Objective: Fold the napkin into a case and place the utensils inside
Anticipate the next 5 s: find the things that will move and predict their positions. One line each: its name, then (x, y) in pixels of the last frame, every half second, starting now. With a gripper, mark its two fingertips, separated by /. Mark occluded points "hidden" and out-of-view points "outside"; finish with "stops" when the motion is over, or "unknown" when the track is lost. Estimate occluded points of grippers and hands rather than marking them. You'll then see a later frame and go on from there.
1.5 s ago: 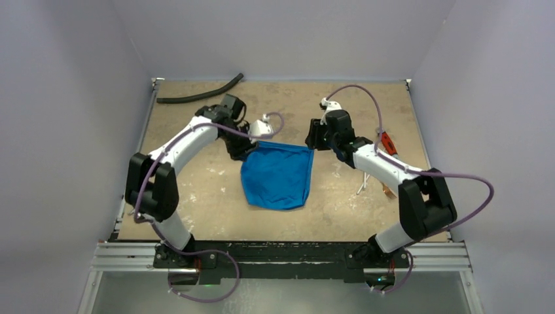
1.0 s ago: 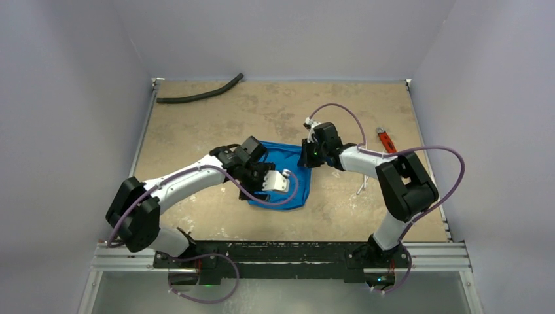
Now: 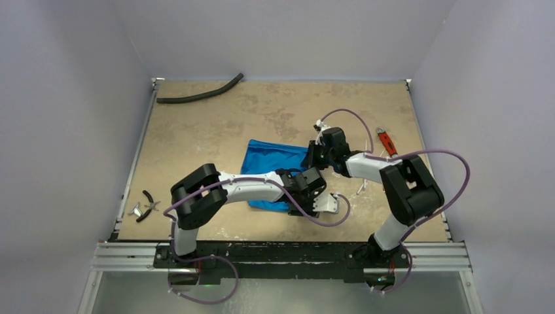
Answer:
blue cloth napkin: (277, 175) (277, 173) (277, 172) (277, 169) (277, 167) (278, 167) (279, 165) (281, 163) stops
left gripper: (294, 213)/(304, 211) (296, 206)/(304, 204) (298, 200)/(304, 197) (301, 192)/(305, 189) (303, 182)/(307, 179) (307, 178)/(310, 175) (309, 171)/(312, 168) (306, 165)/(309, 162) (304, 161)/(307, 158) (303, 161)/(306, 159) (295, 164)/(299, 161)
right gripper: (303, 163)/(306, 167) (308, 169)/(311, 173) (313, 175)/(316, 179) (314, 170)/(317, 175) (313, 157)/(315, 163) (318, 156)/(319, 162) (318, 161)/(320, 167) (315, 166)/(316, 171) stops

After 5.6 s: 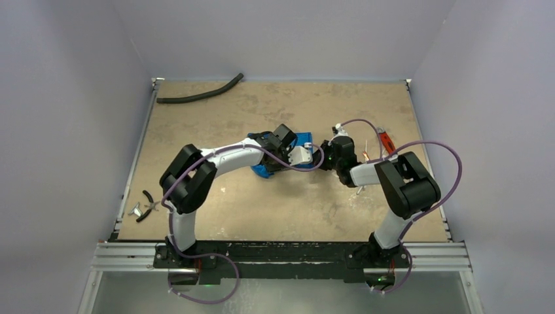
blue cloth napkin: (282, 153) (283, 152) (286, 150) (287, 149) (289, 149) (291, 149) (290, 150) (288, 151) (286, 153) (286, 157) (286, 165)
left gripper: (271, 173)/(276, 170) (262, 166)/(267, 164) (259, 157)/(265, 155) (262, 162)/(281, 152) (260, 170)/(283, 158) (258, 165)/(268, 160) (256, 162)/(262, 160) (255, 164)/(261, 162) (256, 164)/(262, 162) (259, 160)/(264, 158) (261, 156)/(266, 154)
right gripper: (313, 161)/(315, 166) (311, 161)/(313, 165) (310, 160)/(313, 165) (310, 160)/(313, 165) (310, 160)/(313, 165) (311, 161)/(314, 165) (311, 155)/(314, 159) (298, 139)/(302, 143) (287, 131)/(290, 136) (286, 140)/(289, 145) (287, 149)/(290, 154)

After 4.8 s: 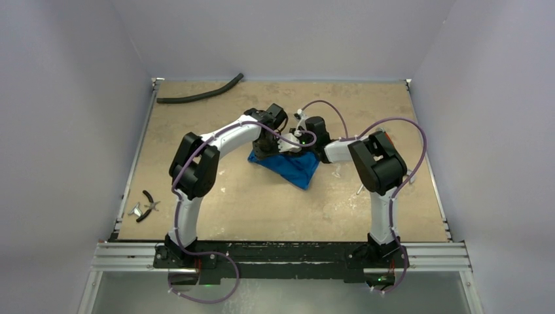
left gripper: (260, 157)/(265, 155) (262, 153)/(267, 152) (263, 156)/(283, 156) (268, 158)/(288, 157) (271, 161)/(292, 159) (266, 162)/(290, 157) (249, 163)/(272, 151) (255, 152)/(277, 139) (260, 139)/(279, 124) (257, 156)/(276, 139) (263, 161)/(281, 142)
right gripper: (287, 147)/(290, 152) (287, 152)/(290, 156) (289, 158)/(291, 161) (296, 155)/(299, 159) (300, 153)/(302, 158) (295, 154)/(297, 158) (277, 161)/(279, 165) (277, 162)/(280, 165) (283, 158)/(285, 161) (303, 163)/(306, 167) (293, 182)/(295, 187)

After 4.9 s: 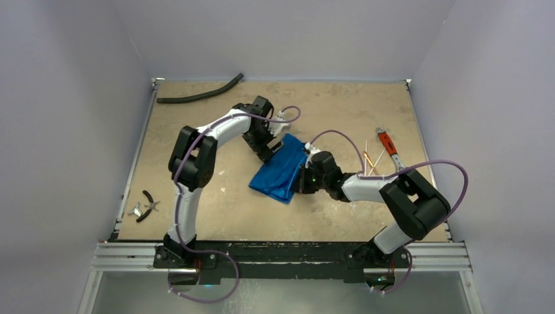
blue cloth napkin: (281, 168) (291, 175) stops
left gripper: (265, 161)/(283, 143) (259, 159)/(278, 138) (263, 179)/(284, 165) (266, 185)/(289, 173) (266, 189)/(290, 177) (262, 185)/(286, 172) (264, 185)/(284, 168) (264, 184)/(280, 164) (262, 181)/(271, 169) (260, 178)/(264, 175) (256, 178)/(261, 175)
right gripper: (290, 186)/(292, 190) (300, 174)/(303, 178) (296, 183)/(298, 187) (295, 186)/(297, 189) (293, 178)/(296, 182) (293, 178)/(296, 182) (294, 184)/(297, 188) (295, 188)/(297, 192) (295, 189)/(297, 192) (293, 185)/(295, 189) (288, 176)/(290, 179)

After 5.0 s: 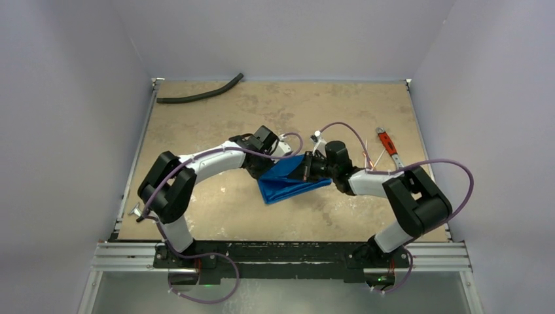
left gripper: (257, 178)/(261, 175) (253, 180)/(257, 177) (251, 182)/(255, 179) (250, 183)/(254, 181) (249, 186)/(253, 183) (248, 189)/(252, 186) stops
right gripper: (287, 175)/(290, 179) (297, 181)/(300, 185) (303, 183)/(305, 187) (306, 183)/(308, 187) (308, 180)/(311, 185) (307, 169)/(314, 177) (307, 164)/(316, 173) (308, 166)/(317, 175) (308, 165)/(314, 171) (311, 170)/(314, 174) (312, 169)/(315, 173)

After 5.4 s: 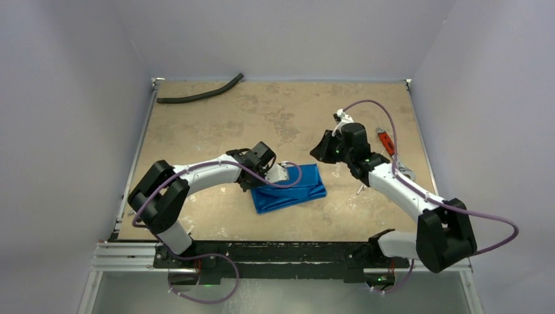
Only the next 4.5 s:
left gripper: (246, 191)/(251, 188) (246, 189)/(251, 186) (247, 185)/(253, 183) (251, 187)/(257, 185) (255, 188)/(260, 185) (255, 189)/(260, 186) (254, 190)/(259, 187) (257, 205)/(266, 180) (260, 212)/(267, 203) (264, 214)/(270, 208)
right gripper: (310, 152)/(313, 156) (297, 163)/(300, 167) (288, 161)/(291, 166) (276, 178)/(280, 183) (275, 179)/(279, 184) (283, 174)/(286, 178) (290, 168)/(293, 172) (272, 177)/(275, 181) (276, 184)/(278, 188) (277, 187)/(279, 190)

